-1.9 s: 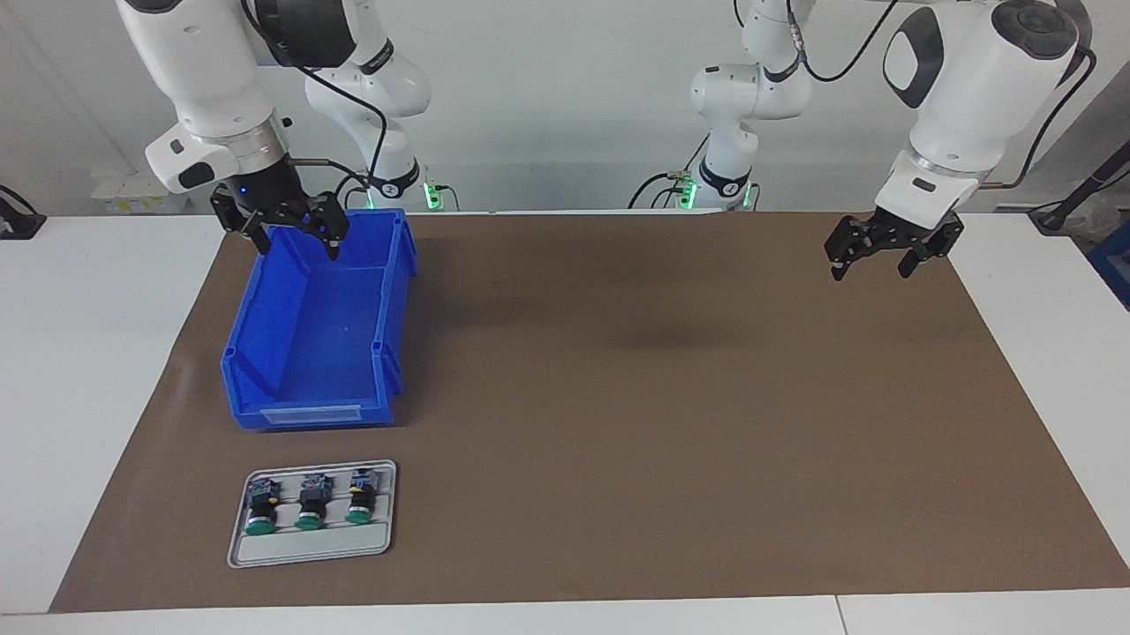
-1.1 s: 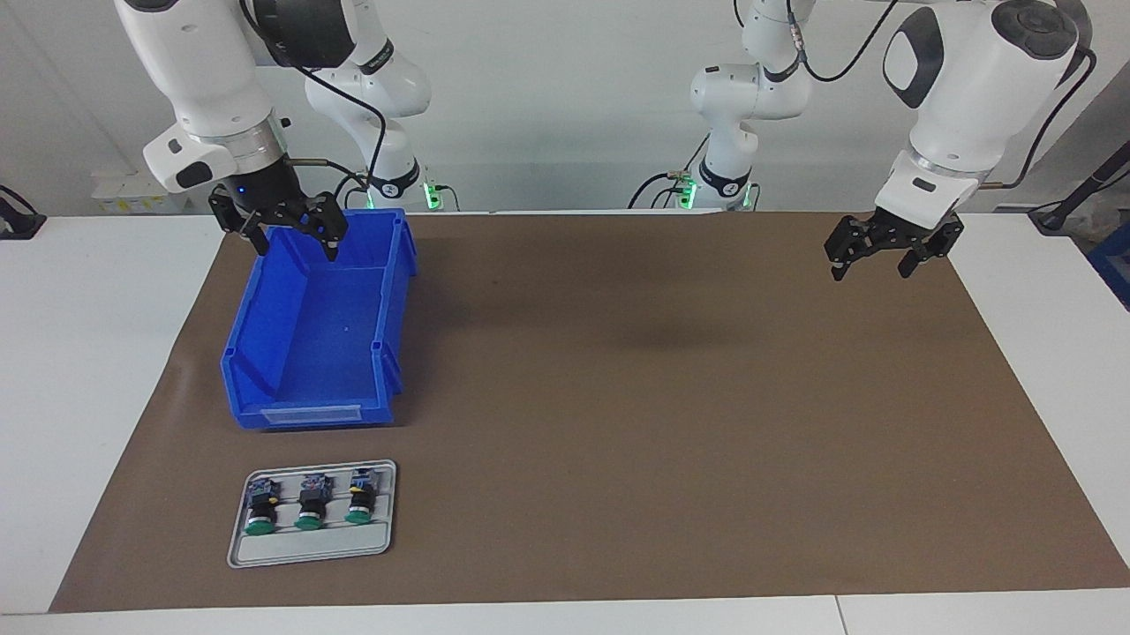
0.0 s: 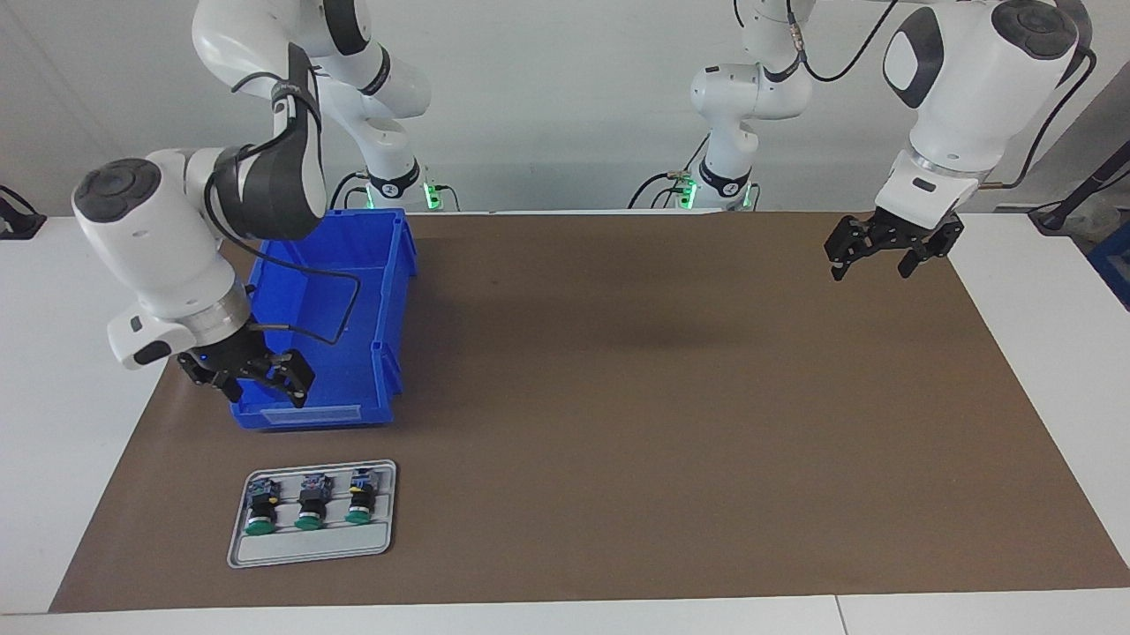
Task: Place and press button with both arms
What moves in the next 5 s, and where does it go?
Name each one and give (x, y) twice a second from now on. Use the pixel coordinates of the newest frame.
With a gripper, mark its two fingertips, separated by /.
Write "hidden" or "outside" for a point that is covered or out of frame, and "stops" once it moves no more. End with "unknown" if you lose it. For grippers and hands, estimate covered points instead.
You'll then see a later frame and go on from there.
green-capped push button: (313, 501) (313, 501) (313, 501) (310, 498) (300, 485) (358, 451) (477, 406) (573, 374) (621, 358) (636, 352) (641, 351)
robot's right gripper: (240, 397)/(300, 402) (260, 469)/(313, 469) (274, 498)/(322, 497) (291, 498)/(332, 497) (292, 494)/(316, 494) (346, 435)/(368, 444) (474, 398)/(489, 413) (581, 359)/(590, 375) (629, 349)/(633, 365) (647, 341)/(648, 357) (643, 348)/(643, 363)

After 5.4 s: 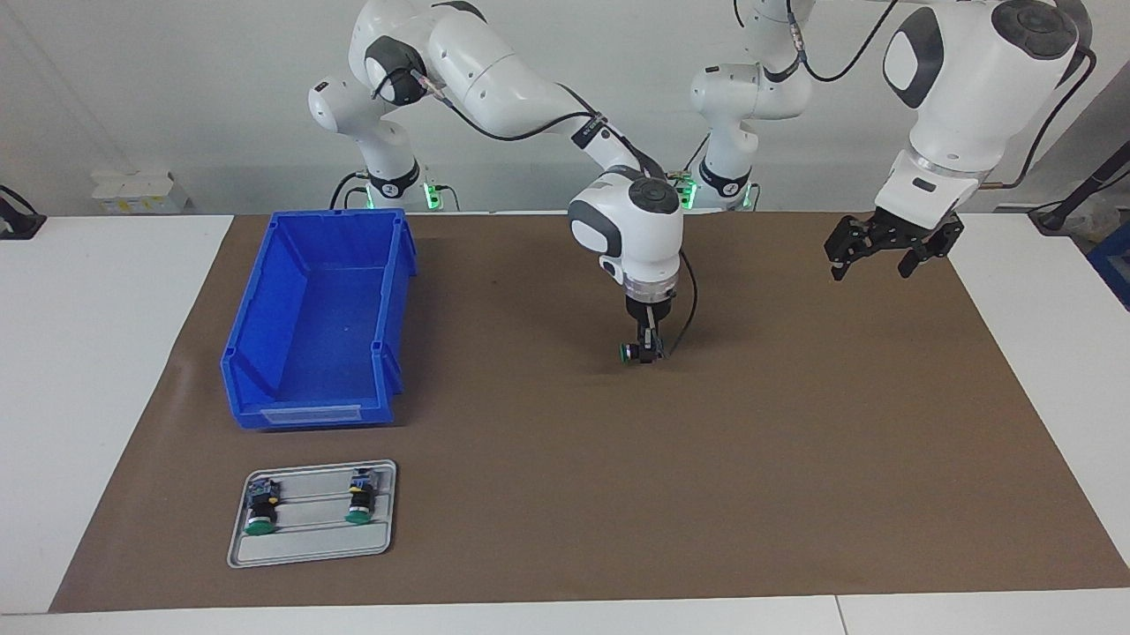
robot's left gripper: (841, 274)/(903, 270) (841, 274)/(903, 270) (841, 274)/(903, 270) (841, 274)/(903, 270) (841, 274)/(903, 270) (840, 274)/(902, 270) (792, 270)/(856, 277) (712, 270)/(764, 301) (657, 275)/(679, 316) (643, 291)/(654, 331) (627, 307)/(633, 346)
robot's right gripper: (646, 345)/(646, 362) (641, 336)/(641, 363) (633, 327)/(635, 364) (549, 310)/(562, 347) (436, 287)/(469, 318) (324, 268)/(382, 280) (270, 243)/(337, 246) stops

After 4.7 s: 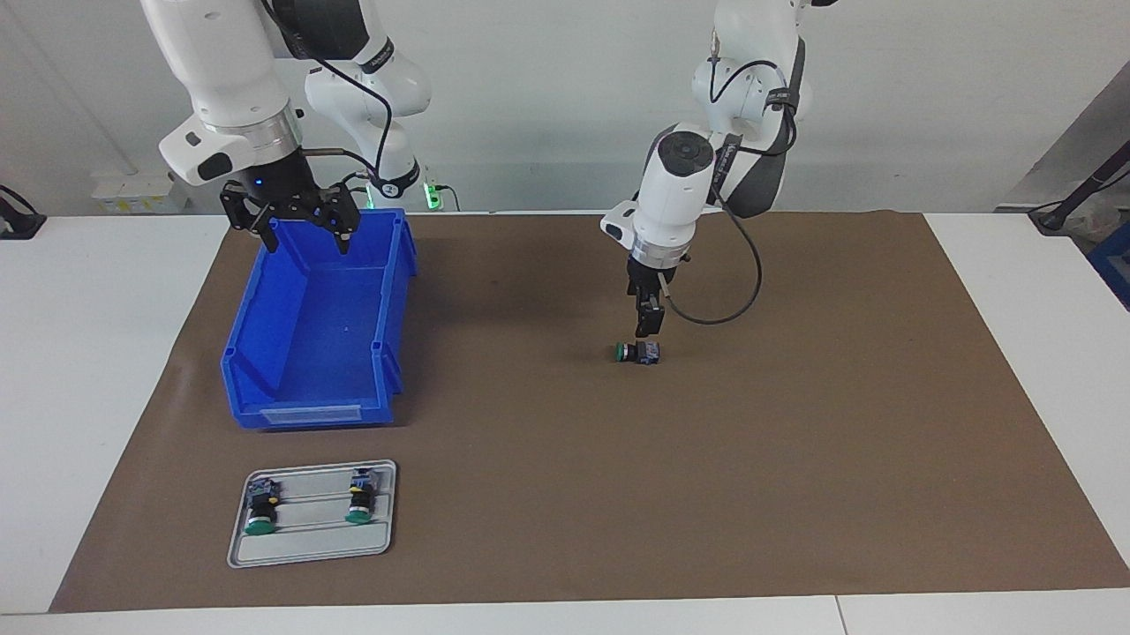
robot's left gripper: (632, 295)/(641, 334) (626, 321)/(633, 359) (622, 330)/(630, 368) (619, 336)/(627, 373) (621, 346)/(627, 368) (628, 360)/(629, 363) (629, 365)/(629, 365) (631, 367)/(631, 367) (635, 365)/(635, 365) (650, 344)/(669, 363) (641, 334)/(675, 355)

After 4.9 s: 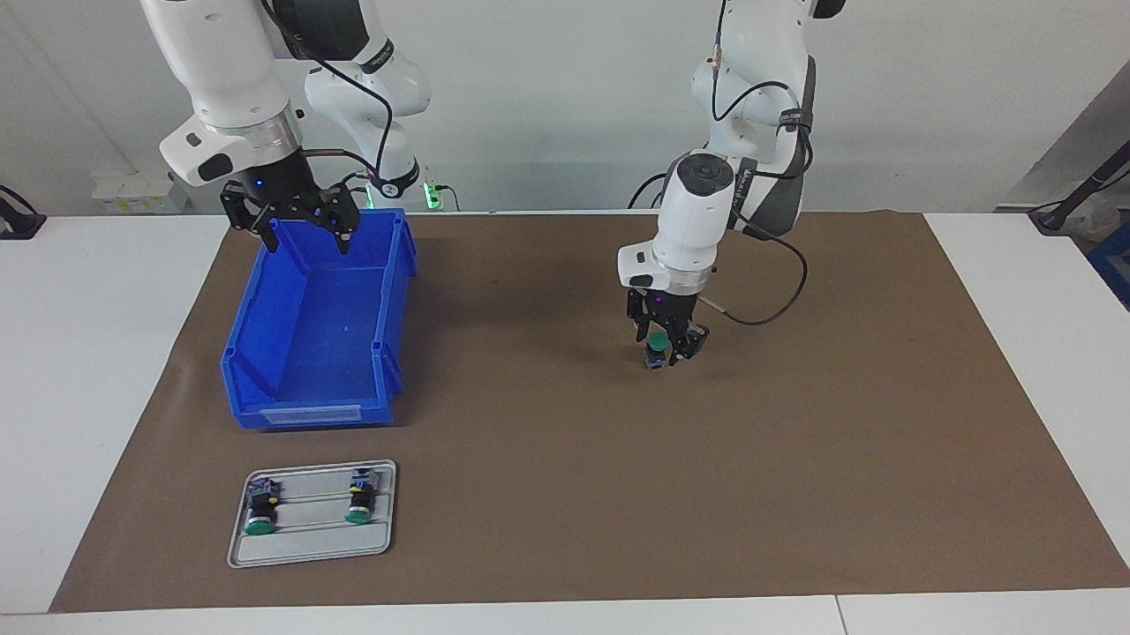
robot's left gripper: (642, 338)/(674, 360) (641, 329)/(678, 343) (662, 330)/(663, 330) (661, 329)/(662, 329) (657, 332)/(658, 332) (657, 331)/(658, 331) (678, 329)/(685, 329) (811, 286)/(822, 286) (831, 259)/(881, 257) (835, 275)/(896, 273) (835, 276)/(896, 274)

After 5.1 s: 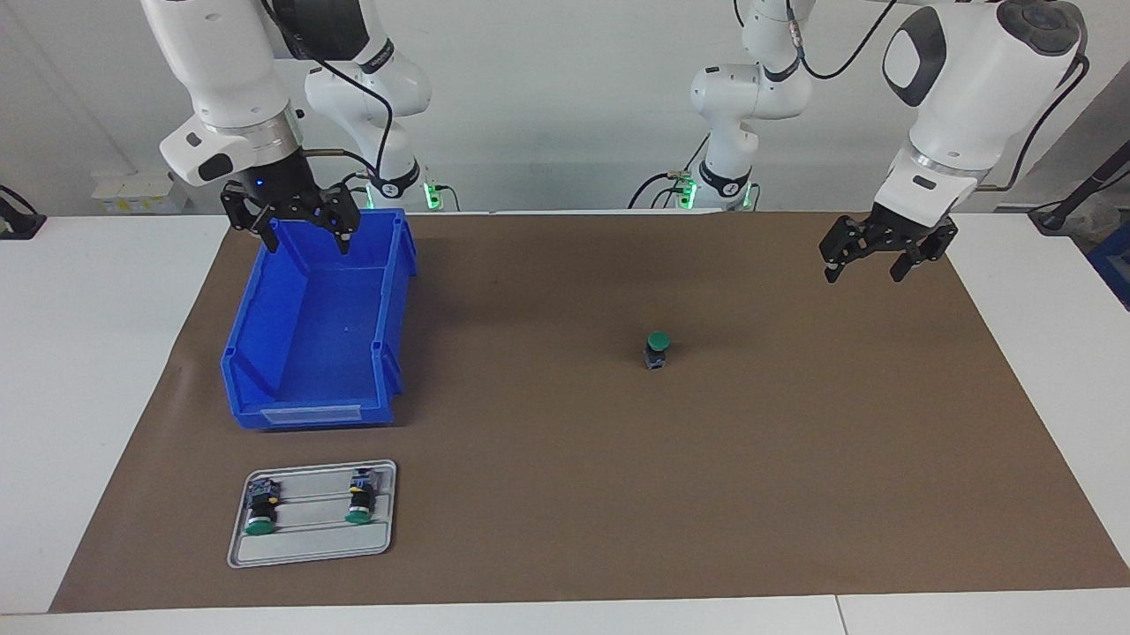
robot's right gripper: (277, 247)/(343, 249) (277, 247)/(343, 249) (277, 247)/(343, 249) (276, 247)/(341, 249) (334, 243)/(397, 246) (466, 248)/(523, 252) (566, 287)/(617, 295) (619, 318)/(666, 328) (639, 345)/(683, 351) (635, 343)/(677, 350) (647, 344)/(668, 347)

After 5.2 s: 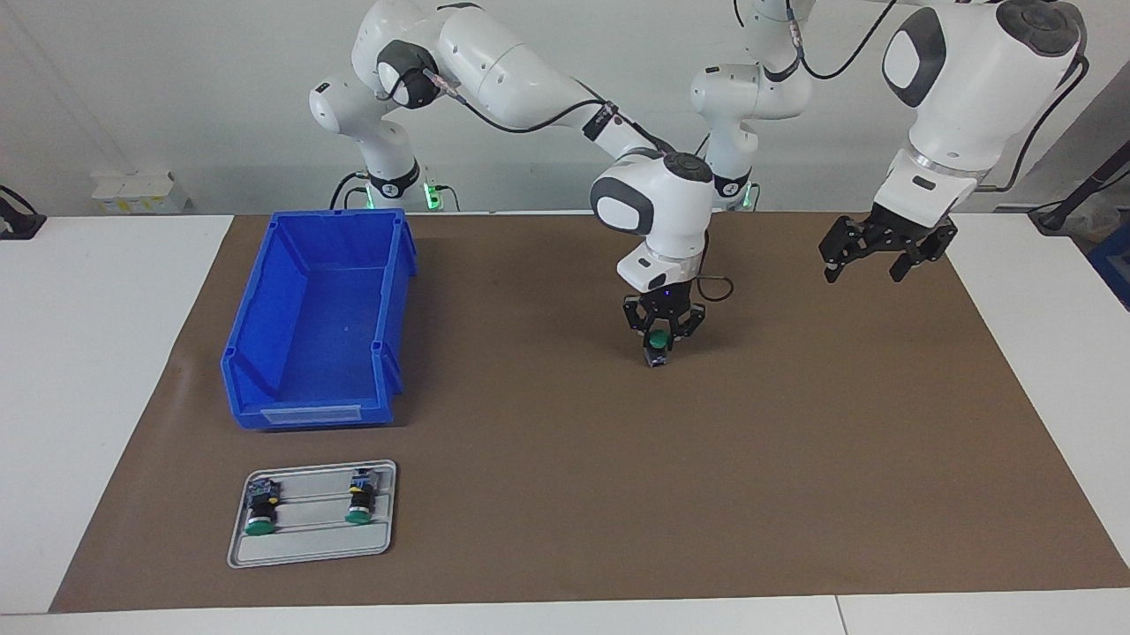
green-capped push button: (657, 349) (617, 324) (494, 299) (405, 317) (321, 337) (318, 370) stops
robot's right gripper: (648, 339)/(669, 342) (608, 319)/(631, 323) (478, 293)/(503, 295) (346, 297)/(374, 293) (309, 341)/(333, 330) (308, 382)/(328, 367) (314, 386)/(333, 371) (298, 388)/(331, 365) (286, 349)/(333, 338) (276, 288)/(339, 288) (268, 247)/(335, 250)

